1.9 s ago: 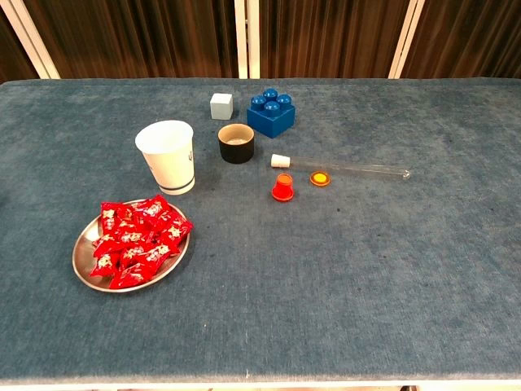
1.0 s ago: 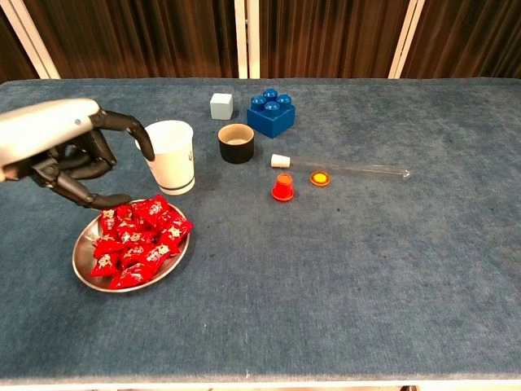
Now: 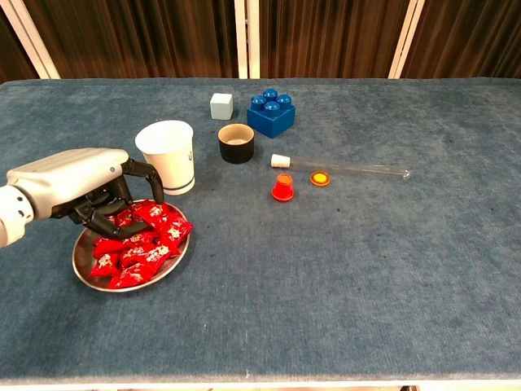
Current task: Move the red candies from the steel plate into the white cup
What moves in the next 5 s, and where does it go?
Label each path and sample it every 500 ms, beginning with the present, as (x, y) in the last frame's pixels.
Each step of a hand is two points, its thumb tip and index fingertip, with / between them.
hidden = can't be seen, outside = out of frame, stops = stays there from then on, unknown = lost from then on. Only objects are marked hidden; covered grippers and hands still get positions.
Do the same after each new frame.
red wrapped candy: (152, 213) (146, 218) (136, 188) (144, 125) (153, 108) hidden hidden hidden hidden hidden hidden
red wrapped candy: (165, 223) (165, 226) (165, 225) (165, 225) (165, 225) (165, 225) (165, 225) (165, 225) (165, 224) (162, 222) (156, 218)
left robot hand: (146, 225)/(160, 201) (147, 228)/(155, 209) (136, 197)/(141, 179) (143, 132)/(146, 116) (153, 114)/(156, 100) (150, 140)/(164, 100) (117, 129)/(135, 70) (162, 239)/(192, 198) (166, 241)/(193, 206) (165, 241)/(187, 212) (163, 236)/(176, 215)

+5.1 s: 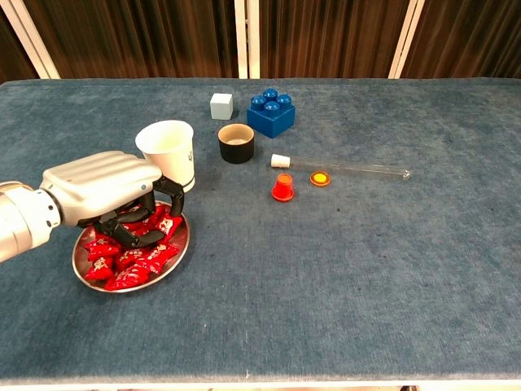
red wrapped candy: (168, 226) (161, 198) (164, 108) (164, 119) hidden hidden hidden hidden hidden hidden hidden
red wrapped candy: (155, 218) (156, 220) (156, 218) (156, 218) (156, 218) (156, 218) (156, 218) (153, 219) (145, 209) (129, 154) (140, 97)
red wrapped candy: (136, 216) (136, 215) (136, 215) (136, 215) (136, 215) (136, 215) (136, 215) (135, 215) (134, 213) (134, 174) (150, 127)
red wrapped candy: (132, 235) (130, 239) (130, 239) (130, 239) (130, 239) (130, 239) (130, 239) (130, 243) stops
left robot hand: (163, 234)/(175, 214) (158, 205)/(168, 187) (161, 116)/(169, 95) (163, 125)/(168, 108) (132, 123)/(147, 87) (101, 193)/(121, 153) (136, 223)/(155, 194) (146, 231)/(158, 203) (148, 222)/(155, 203) (140, 168)/(144, 154) (152, 112)/(156, 99)

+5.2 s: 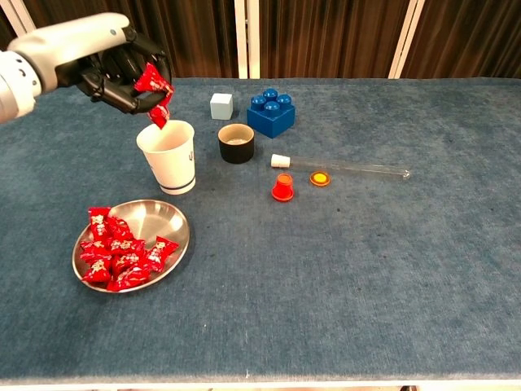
red wrapped candy: (152, 81) (155, 103) (156, 128) (163, 150) stops
red wrapped candy: (119, 228) (119, 228) (119, 228) (119, 228) (119, 228) (119, 228) (121, 228) (123, 226) (121, 160) (158, 99) hidden
left robot hand: (163, 95)/(167, 83) (164, 114)/(169, 101) (156, 118)/(163, 105) (126, 136)/(136, 113) (96, 180)/(111, 152) (107, 227)/(125, 204) (113, 236)/(133, 216) (116, 235)/(130, 220) (114, 171)/(128, 154) (158, 111)/(167, 94) (152, 129)/(174, 100)

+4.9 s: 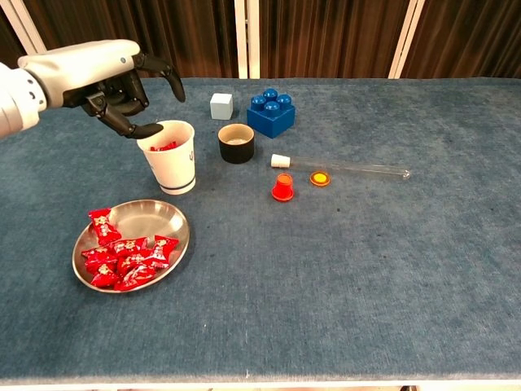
red wrapped candy: (104, 226) (104, 226) (104, 226) (104, 227) (102, 231) (107, 202) (134, 129) (163, 117) (164, 148) stops
left robot hand: (161, 127)/(182, 100) (116, 134)/(141, 100) (80, 202)/(109, 177) (82, 232)/(112, 210) (87, 239)/(112, 222) (99, 207)/(114, 195) (126, 137)/(138, 121) (155, 119)/(166, 104) (146, 136)/(164, 113) (115, 161)/(136, 133) (159, 233)/(182, 207)

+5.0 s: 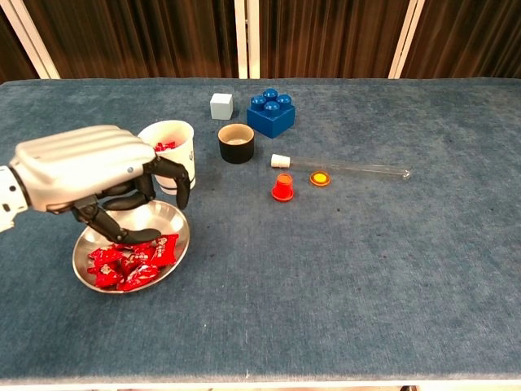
red wrapped candy: (164, 250) (164, 250) (164, 249) (160, 246) (153, 229) (153, 187) (173, 119) (175, 133) (176, 143) stops
red wrapped candy: (137, 258) (137, 258) (136, 255) (134, 251) stops
red wrapped candy: (136, 240) (136, 241) (136, 240) (134, 235) (134, 230) stops
red wrapped candy: (105, 255) (105, 256) (103, 256) (103, 251) (104, 244) stops
red wrapped candy: (106, 275) (106, 275) (102, 273) (94, 267) (90, 263) stops
red wrapped candy: (138, 277) (138, 277) (134, 279) (122, 280) (113, 278) stops
left robot hand: (159, 233)/(182, 207) (163, 251)/(190, 223) (157, 261)/(184, 232) (156, 260)/(175, 241) (156, 240)/(166, 231) (158, 193)/(165, 188) (178, 124)/(184, 120) (165, 128)/(176, 110) (142, 175)/(161, 147) (125, 240)/(146, 208) (131, 261)/(147, 232)

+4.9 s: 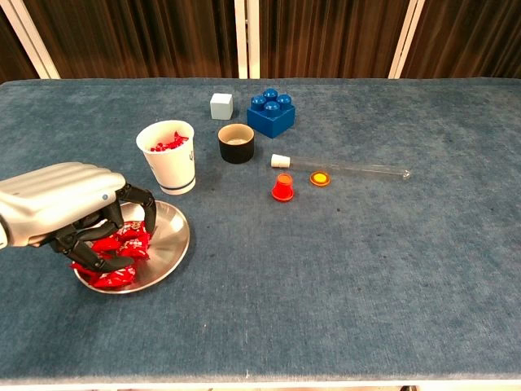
red wrapped candy: (133, 248) (133, 248) (129, 244) (134, 125) (165, 116) (168, 140) stops
red wrapped candy: (134, 230) (136, 228) (138, 226) (139, 225) (139, 225) (139, 225) (139, 225) (139, 225) (139, 225) (142, 226) (125, 192)
red wrapped candy: (106, 243) (107, 240) (111, 235) (112, 236) (112, 236) (112, 236) (112, 236) (112, 236) (112, 236) (111, 235) (104, 231)
red wrapped candy: (91, 263) (91, 261) (89, 258) (102, 257) stops
left robot hand: (133, 261)/(149, 231) (124, 261)/(139, 234) (129, 254)/(137, 234) (133, 136)/(139, 116) (166, 125)/(170, 109) (150, 135)/(158, 116) (92, 131)/(101, 108) (126, 214)/(136, 190) (138, 237)/(147, 210) (142, 238)/(147, 214) (127, 203)/(130, 183)

